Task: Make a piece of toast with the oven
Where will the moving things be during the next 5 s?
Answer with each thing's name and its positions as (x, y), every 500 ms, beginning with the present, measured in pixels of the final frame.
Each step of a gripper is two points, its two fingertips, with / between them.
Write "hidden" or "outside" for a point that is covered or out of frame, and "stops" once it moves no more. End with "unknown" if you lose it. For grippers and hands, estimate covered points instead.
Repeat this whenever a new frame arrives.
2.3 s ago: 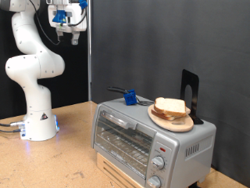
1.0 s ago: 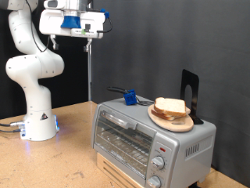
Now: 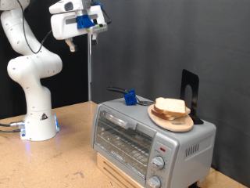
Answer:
glass oven door with handle: (123, 141) (123, 141) (123, 141) (123, 141) (123, 141) (123, 141) (123, 141) (123, 141) (123, 141) (121, 142) (115, 147)
gripper: (76, 50)/(93, 45) (78, 50)/(93, 42) (79, 58)/(99, 47) (84, 59)/(103, 45) (87, 64)/(106, 49) (90, 83)/(111, 70) (89, 98)/(110, 84) (86, 106)/(106, 93) (85, 121)/(106, 109) (88, 125)/(109, 113) (72, 129)/(94, 119)

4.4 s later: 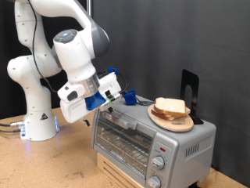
glass oven door with handle: (123, 141) (117, 146) (111, 150) (104, 160) (100, 168) (99, 171) (98, 174) (97, 177) stops
gripper: (89, 124)/(109, 112) (77, 128)/(98, 117) (55, 139)/(80, 130) (41, 152)/(67, 146) (38, 170)/(65, 166) (37, 179)/(65, 175) (32, 181)/(59, 174) (30, 181)/(57, 175) (32, 168)/(58, 160) (48, 156)/(70, 141) (54, 131)/(73, 113)

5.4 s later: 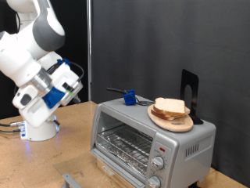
gripper: (59, 124)/(77, 105) (69, 105)/(83, 89) (79, 96)/(90, 82) (102, 77)/(105, 65) (110, 69)/(113, 60) (112, 74)/(114, 66) (119, 69)/(120, 62) (118, 68)/(120, 60) (123, 81)/(125, 74) (127, 87)/(129, 80) (130, 93)/(131, 86)

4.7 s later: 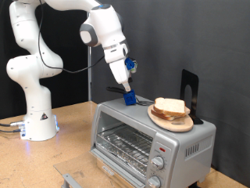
spatula with blue grip block: (130, 97) (130, 97) (130, 97) (130, 97) (131, 97) (131, 96) (132, 94) (130, 87) (128, 80) (122, 78) (109, 80)
gripper: (129, 90)/(130, 82) (129, 95)/(131, 87) (129, 97)/(130, 90) (129, 100)/(131, 92) (130, 101)/(131, 93) (131, 101)/(132, 95) (132, 99)/(133, 94) (132, 84)/(132, 79) (132, 82)/(133, 76) (113, 83)/(117, 77) (90, 89)/(96, 83)

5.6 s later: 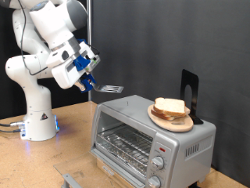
spatula with blue grip block: (93, 84) (98, 89) (107, 97) (114, 99) (119, 101) (121, 102) (122, 101) (123, 99) (125, 99) (128, 98) (131, 98)
gripper: (85, 89)/(91, 82) (88, 89)/(95, 83) (98, 100)/(104, 93) (106, 103)/(112, 96) (110, 106)/(117, 99) (112, 106)/(118, 98) (113, 105)/(119, 98) (114, 103)/(120, 96) (117, 102)/(123, 95) (120, 101)/(125, 94) (123, 101)/(128, 94)

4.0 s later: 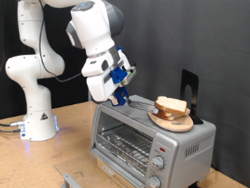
spatula with blue grip block: (125, 99) (128, 98) (131, 98) (134, 98) (137, 97) (140, 96) (143, 95) (148, 96) (151, 97) (151, 97) (149, 96)
slice of white bread: (171, 105) (172, 104) (173, 104) (174, 103) (174, 103) (174, 102) (175, 102) (175, 103) (175, 102) (174, 101) (173, 100)
gripper: (117, 102)/(123, 95) (120, 101)/(125, 94) (123, 101)/(128, 94) (125, 102)/(129, 95) (129, 102)/(132, 96) (132, 101)/(135, 94) (134, 98)/(138, 92) (139, 99)/(143, 93) (142, 101)/(146, 95) (143, 101)/(146, 95) (141, 100)/(144, 94)

